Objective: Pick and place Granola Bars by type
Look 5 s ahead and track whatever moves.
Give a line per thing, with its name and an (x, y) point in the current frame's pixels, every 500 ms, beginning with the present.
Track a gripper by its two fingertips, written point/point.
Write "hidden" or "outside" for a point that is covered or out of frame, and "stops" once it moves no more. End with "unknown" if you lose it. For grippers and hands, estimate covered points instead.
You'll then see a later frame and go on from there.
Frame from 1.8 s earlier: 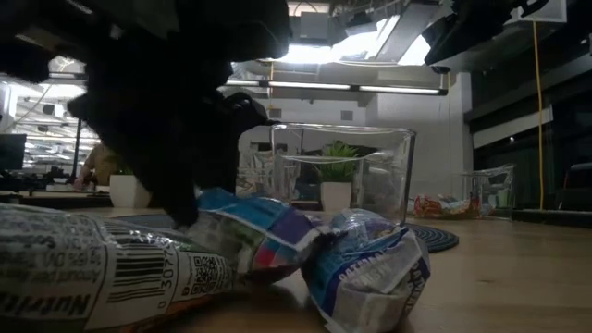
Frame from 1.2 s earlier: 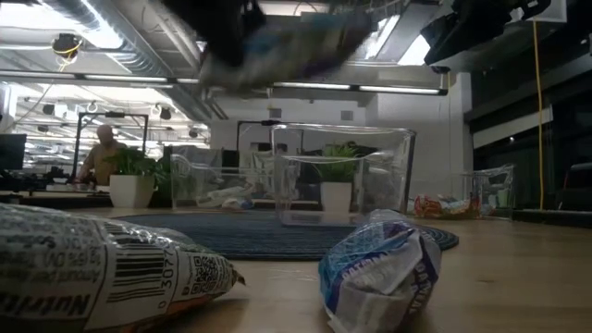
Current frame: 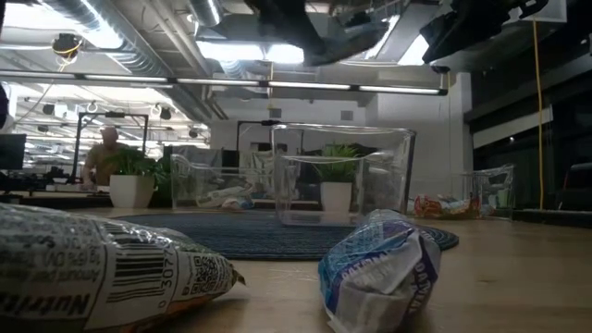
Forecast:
blue and purple granola bar: (346, 43) (361, 99) (333, 142) (330, 146) (331, 167) (329, 169) (328, 176) (323, 203) (322, 208) stops
robot's left gripper: (320, 50)/(321, 50) (334, 101)/(334, 101) (308, 134)/(308, 135) (305, 140)/(305, 140) (306, 164)/(306, 165) (305, 165)/(305, 165) (305, 165)/(305, 166) (328, 117)/(328, 118) (338, 19)/(341, 16) (298, 4)/(299, 2) outside
robot's right gripper: (435, 56)/(425, 60) (440, 60)/(430, 65) (440, 60)/(430, 65) (440, 60)/(430, 65) (440, 60)/(429, 64) (440, 60)/(429, 64) (440, 60)/(429, 64) (444, 60)/(433, 64) (452, 47)/(436, 51) (414, 31)/(395, 31) outside

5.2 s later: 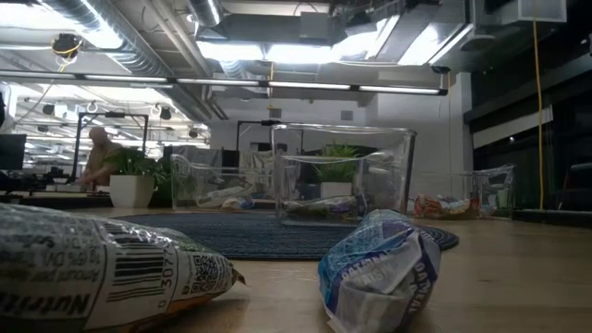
blue and white oatmeal granola bar: (379, 272) (379, 272) (379, 272) (418, 267) (458, 235) (423, 73) (425, 33) (391, 25) (359, 56) (335, 82) (330, 114)
robot's right gripper: (483, 5)/(409, 5) (463, 135)/(378, 123) (419, 189)/(332, 171) (409, 233)/(348, 221) (408, 202)/(403, 202) (431, 87)/(430, 87) (462, 31)/(462, 32) (438, 25)/(438, 25) (382, 56)/(382, 57) (359, 83)/(359, 83) (351, 103)/(351, 103)

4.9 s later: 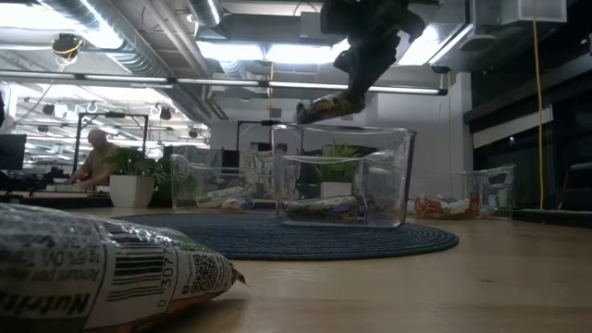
blue and white oatmeal granola bar: (330, 108) (327, 150) (325, 190) (325, 205) (325, 209) stops
robot's left gripper: outside outside outside outside outside outside outside outside (100, 1)/outside (83, 162)/outside (34, 271)/(64, 224)
robot's right gripper: (352, 103)/(352, 103) (355, 130)/(355, 130) (350, 175)/(350, 175) (354, 200)/(353, 200) (354, 183)/(349, 183) (382, 68)/(380, 69) (415, 52)/(411, 54) (401, 63)/(396, 62) (401, 60)/(394, 59) (407, 65)/(400, 64) (407, 65)/(400, 64)

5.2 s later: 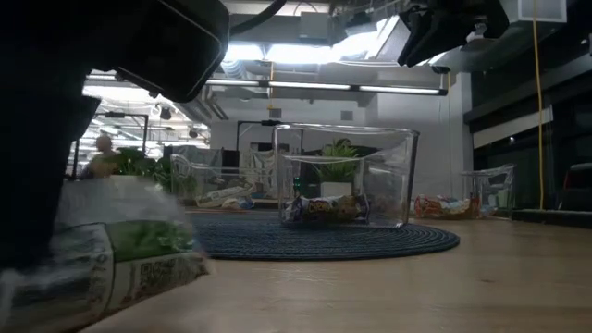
white and green granola bar: (94, 253) (116, 150) (150, 80) (202, 61) (233, 55) (230, 88) (231, 103) (230, 132) (226, 165) (223, 187) (218, 192)
robot's left gripper: (29, 259)/(41, 237) (106, 194)/(107, 193) (229, 68)/(229, 68) (234, 53)/(234, 53) (239, 48)/(239, 48) (233, 85)/(233, 85) (234, 101)/(235, 101) (235, 129)/(235, 129) (231, 158)/(231, 158) (232, 167)/(233, 166) (266, 84)/(266, 76)

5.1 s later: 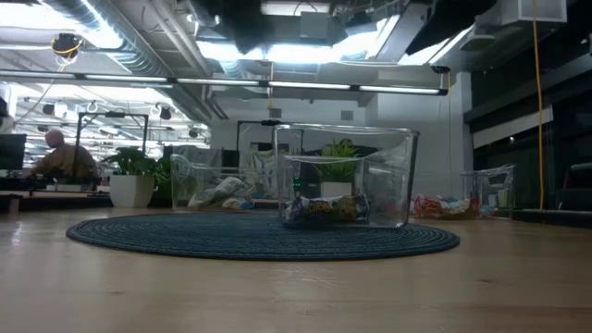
robot's left gripper: (275, 44)/(273, 35) outside (218, 3)/(218, 3) (170, 38)/(170, 38) (167, 94)/(167, 94) (163, 53)/(163, 52) (158, 77)/(158, 76) stops
robot's right gripper: (408, 54)/(405, 56) (442, 18)/(442, 19) (452, 20)/(451, 20) (452, 20)/(451, 21) (452, 19)/(451, 21) (453, 19)/(452, 20) (483, 7)/(483, 7) (472, 29)/(472, 29) (474, 38)/(474, 38) (473, 88)/(473, 88) (486, 76)/(483, 78)

